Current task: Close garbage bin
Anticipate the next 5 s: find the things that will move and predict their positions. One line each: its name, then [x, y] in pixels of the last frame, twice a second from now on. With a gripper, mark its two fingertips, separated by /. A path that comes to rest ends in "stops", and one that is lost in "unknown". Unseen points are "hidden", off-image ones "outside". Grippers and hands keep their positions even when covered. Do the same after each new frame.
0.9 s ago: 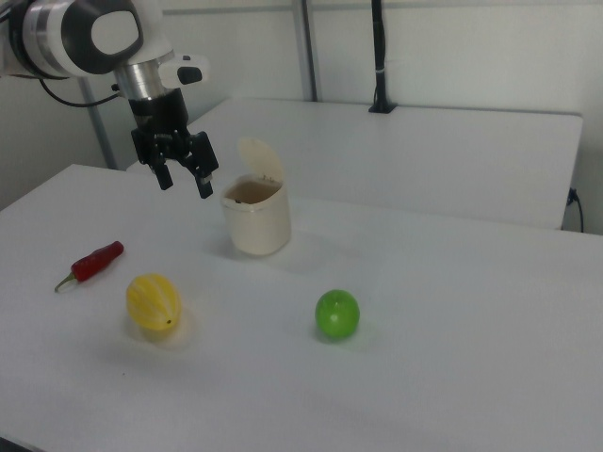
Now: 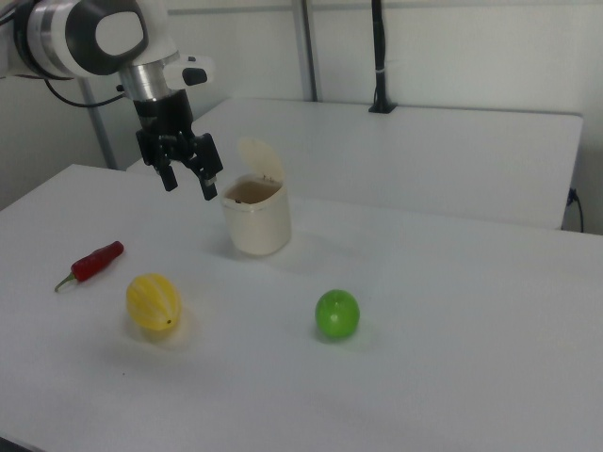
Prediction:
black robot gripper: [172, 188]/[208, 198] [185, 198]/[198, 202] [190, 201]/[194, 202] [208, 178]/[212, 179] [228, 151]/[232, 152] [246, 128]/[250, 129] [254, 128]/[257, 129] [260, 129]/[264, 130] [260, 133]/[264, 134] [259, 143]/[262, 144] [255, 163]/[258, 164]

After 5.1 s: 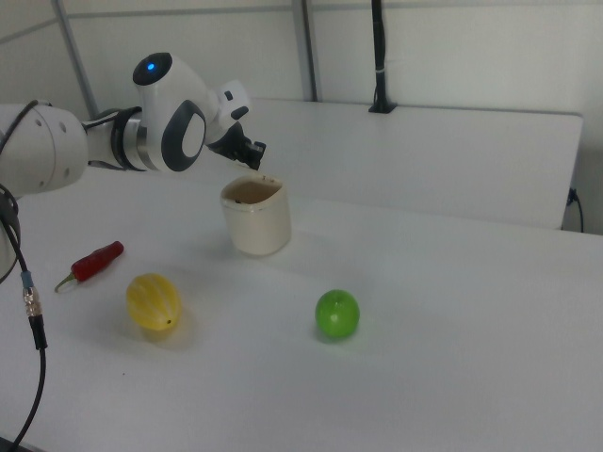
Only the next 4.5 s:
cream garbage bin lid: [252, 169] [252, 181] [253, 185] stops
black robot gripper: [253, 168]/[257, 169] [238, 182]/[242, 183] [236, 189]/[240, 190] [236, 193]/[240, 194] [236, 196]/[240, 197] [236, 199]/[240, 200] [234, 196]/[238, 197] [224, 186]/[228, 187] [211, 181]/[215, 182] [188, 196]/[192, 197]

